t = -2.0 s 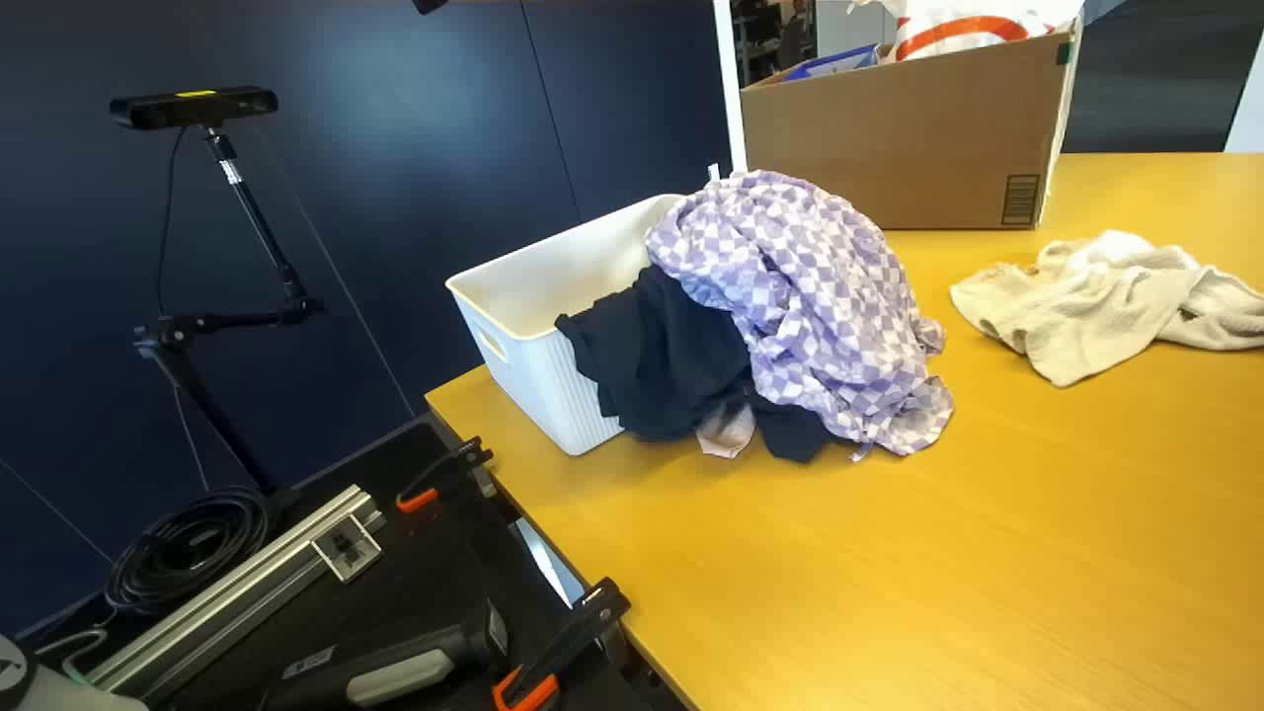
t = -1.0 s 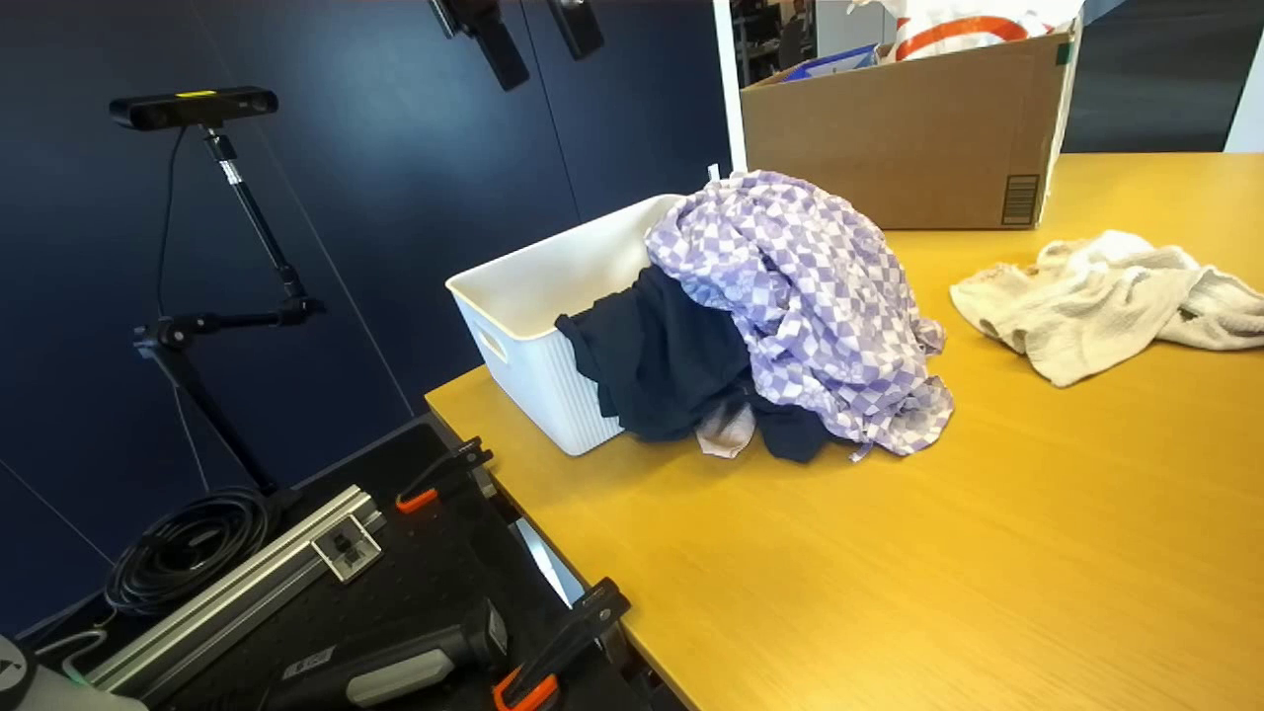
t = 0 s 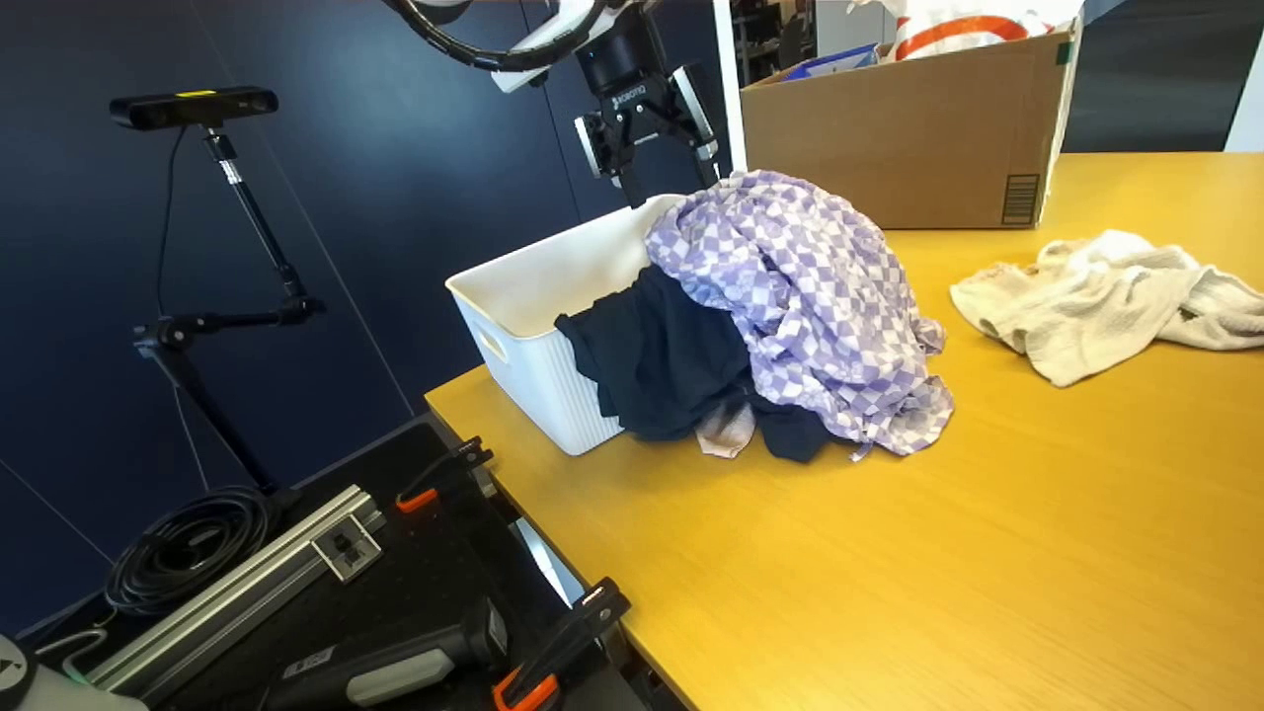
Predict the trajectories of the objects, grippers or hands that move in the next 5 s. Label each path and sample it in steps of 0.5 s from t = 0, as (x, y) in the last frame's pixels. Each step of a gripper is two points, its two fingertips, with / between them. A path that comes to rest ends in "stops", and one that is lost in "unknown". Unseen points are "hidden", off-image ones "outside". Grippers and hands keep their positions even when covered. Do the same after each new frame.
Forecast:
purple and white checkered garment: (810, 302) (810, 302) (811, 302) (815, 289) (825, 249) (897, 240) (920, 283) (828, 323) (858, 434) (888, 546) (899, 583)
pink shirt with orange print: hidden hidden hidden hidden (727, 186) (767, 185) (873, 260) (959, 370) (982, 438) (1004, 507) (1014, 529)
gripper: (710, 186)/(644, 205) (693, 207)/(641, 222) (689, 248)/(673, 252) (690, 217)/(687, 218) (737, 91)/(733, 93) outside outside outside (847, 129)/(841, 129) (1191, 457)/(1150, 435) (1256, 390)/(1110, 351)

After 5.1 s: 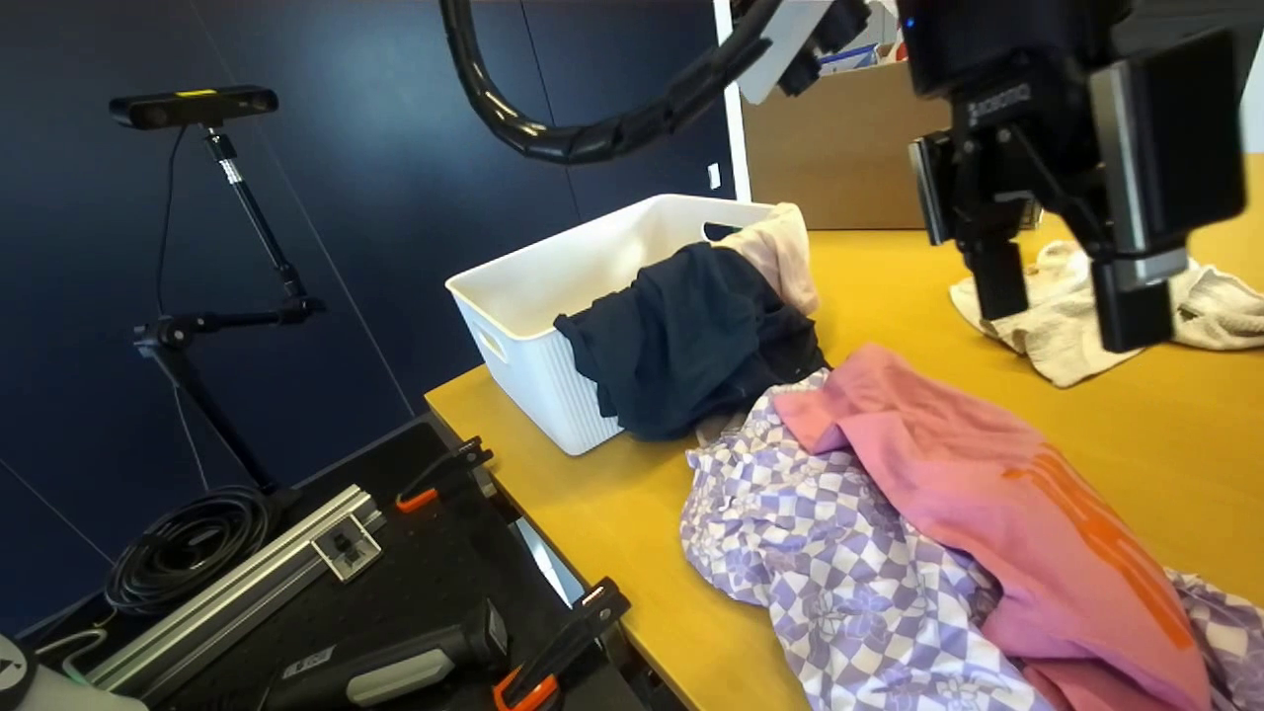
gripper: (1148, 350)/(1020, 322) (970, 476)/(878, 422) (982, 519)/(891, 456) (978, 503)/(902, 441) (968, 474)/(935, 447) (945, 461)/(941, 458) (949, 470)/(903, 430) (916, 479)/(848, 417) (903, 526)/(825, 456) (996, 492)/(864, 442) (993, 495)/(862, 451)

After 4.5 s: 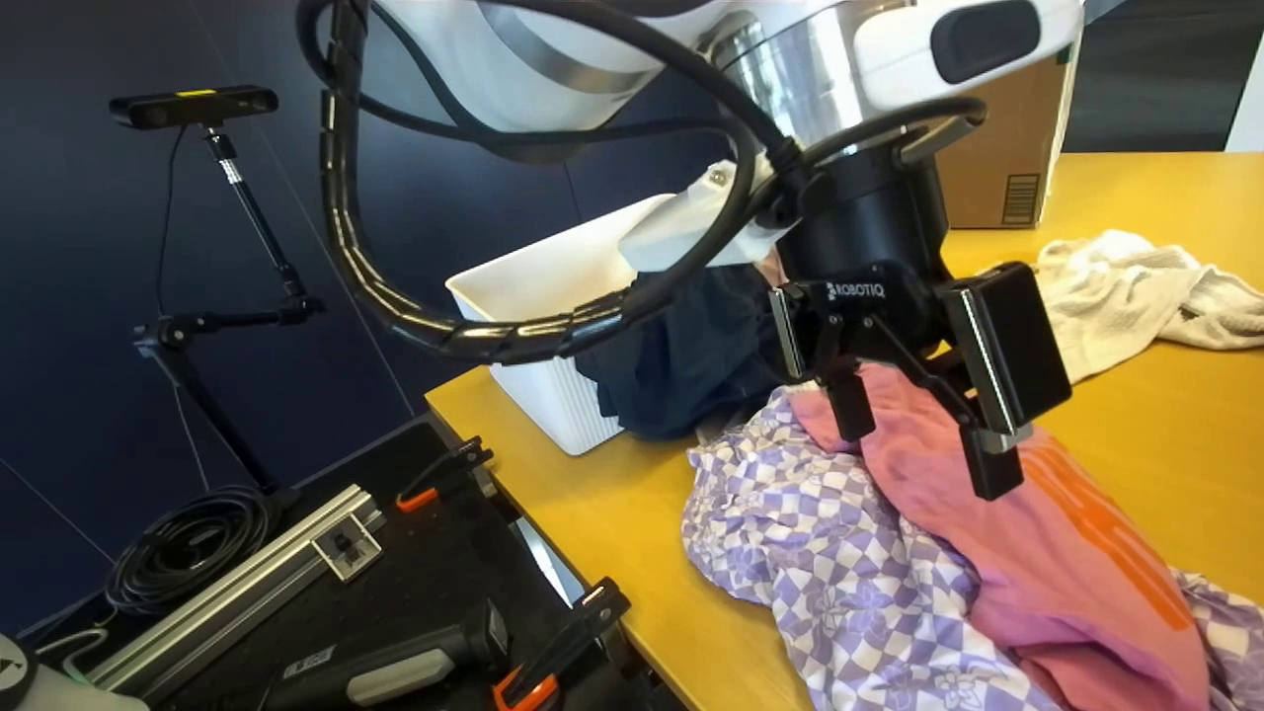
gripper: (997, 494)/(864, 443) (994, 497)/(863, 451) (946, 551)/(831, 516) (952, 536)/(844, 525) (981, 473)/(873, 478) (947, 433)/(852, 443) (936, 461)/(845, 466) (1008, 495)/(902, 490) (1000, 499)/(912, 484) (990, 508)/(951, 499) (997, 498)/(995, 498)

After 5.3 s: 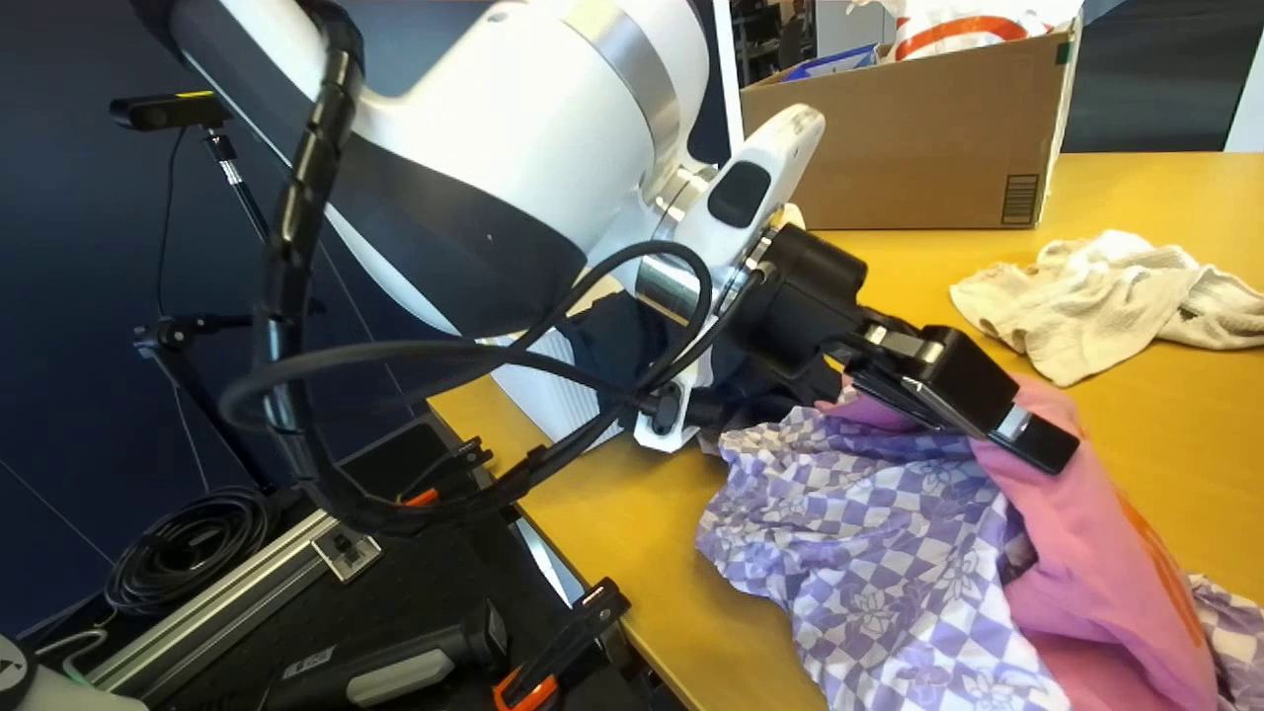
pink shirt with orange print: (1063, 529) (1070, 524) (1069, 528) (1067, 532) (1069, 540) (1072, 549) (1077, 548) (1117, 432) (945, 254) (731, 126) (591, 110)
gripper: (1061, 455)/(1059, 454) (1082, 468)/(1079, 467) (1053, 490)/(1019, 472) (1048, 547)/(992, 504) (1149, 559)/(1040, 497) (1226, 554)/(1146, 521) (1189, 544)/(1186, 542) (1251, 298)/(1247, 297) outside outside outside

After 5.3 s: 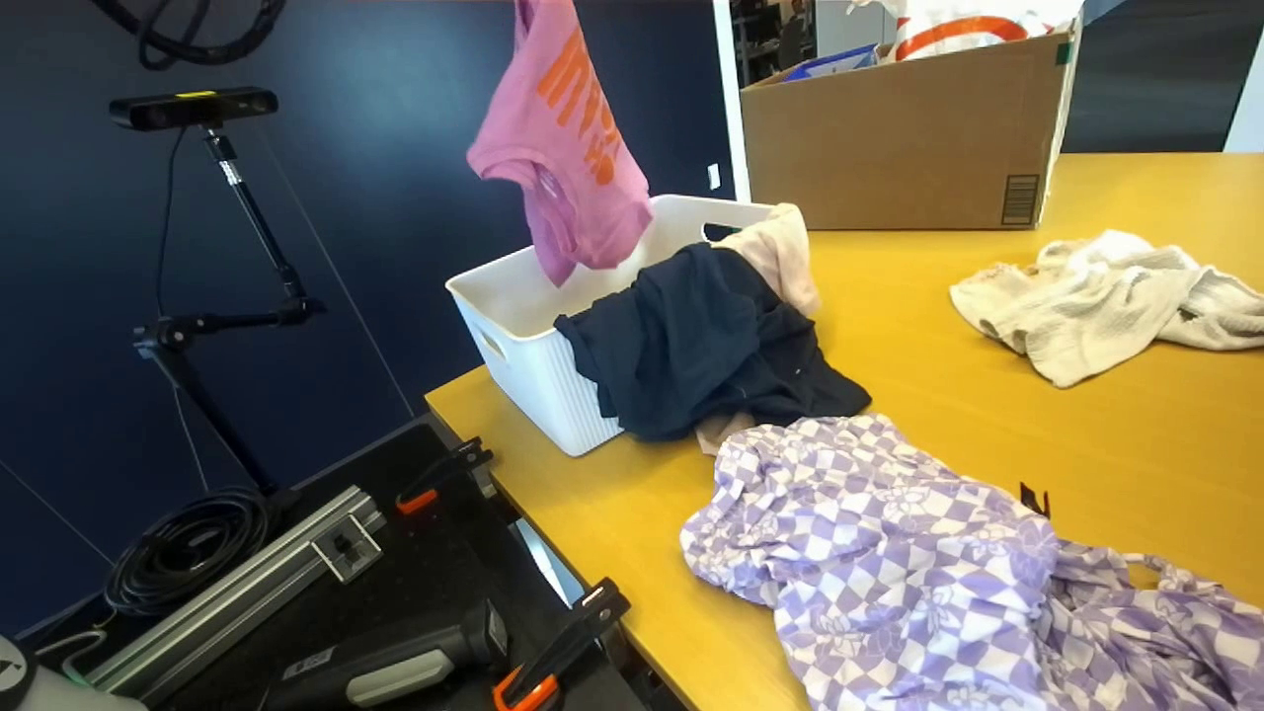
pink shirt with orange print: (563, 138) (632, 240) (596, 288) (600, 284) (580, 296) stops
gripper: outside (601, 149)/(600, 149) (561, 231)/(561, 230) (606, 226)/(593, 215) (642, 179)/(617, 161) (634, 235)/(617, 218) (698, 279)/(672, 257) (731, 276)/(701, 245) (704, 278)/(676, 241) (714, 253)/(693, 204) (743, 253)/(729, 200)

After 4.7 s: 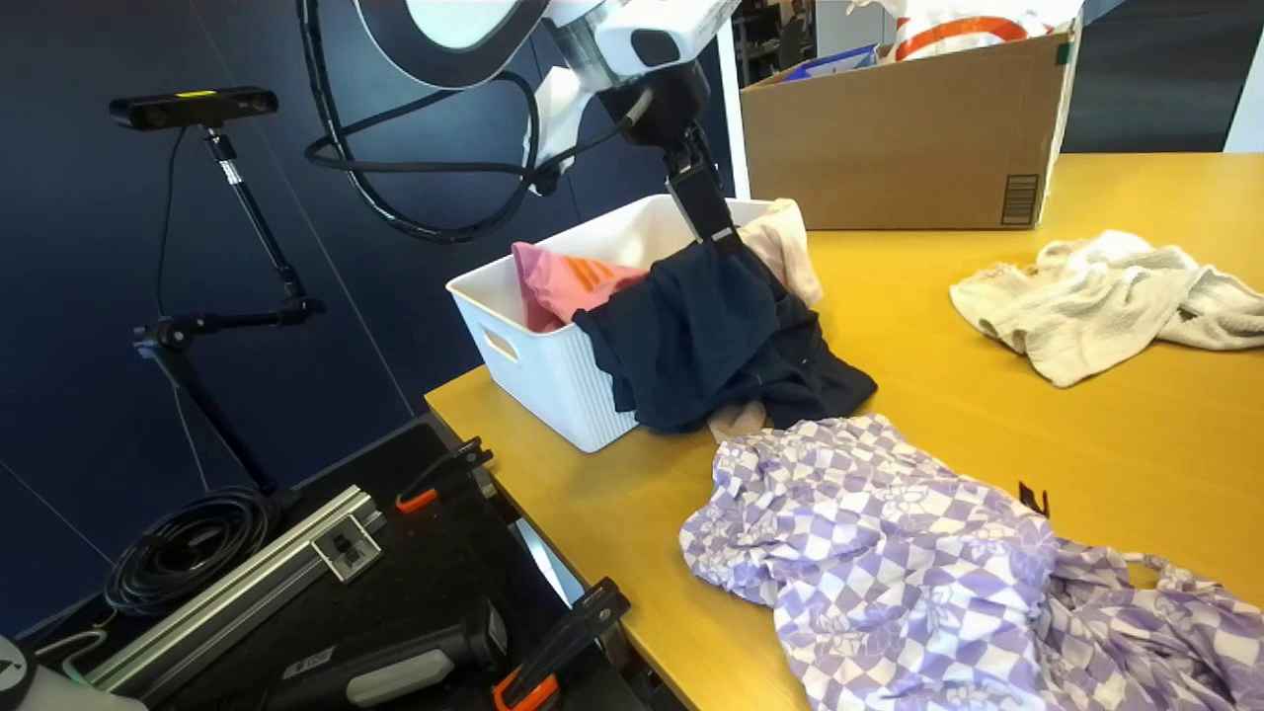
dark navy garment: (713, 340) (713, 340) (713, 340) (713, 340) (713, 341) (713, 344) (714, 342) (723, 313) (771, 242) (958, 200) (1115, 362)
gripper: (732, 249)/(715, 197) (737, 269)/(726, 216) (734, 296)/(727, 240) (747, 292)/(739, 234) (748, 311)/(740, 254) (735, 312)/(731, 283) (734, 298)/(734, 296) (732, 219)/(732, 216) (801, 38)/(800, 35) outside outside

